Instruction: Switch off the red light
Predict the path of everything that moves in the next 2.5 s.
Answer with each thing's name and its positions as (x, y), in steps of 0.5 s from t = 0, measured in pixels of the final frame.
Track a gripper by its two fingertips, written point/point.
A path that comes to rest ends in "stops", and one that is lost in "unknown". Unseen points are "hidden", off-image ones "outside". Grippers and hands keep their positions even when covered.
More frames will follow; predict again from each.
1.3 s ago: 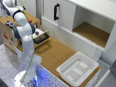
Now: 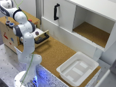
gripper: (8, 18)/(8, 18) (8, 19)/(8, 19) (8, 17)/(8, 17) (12, 12)/(6, 14) (15, 13)/(9, 14) (21, 14)/(14, 15)

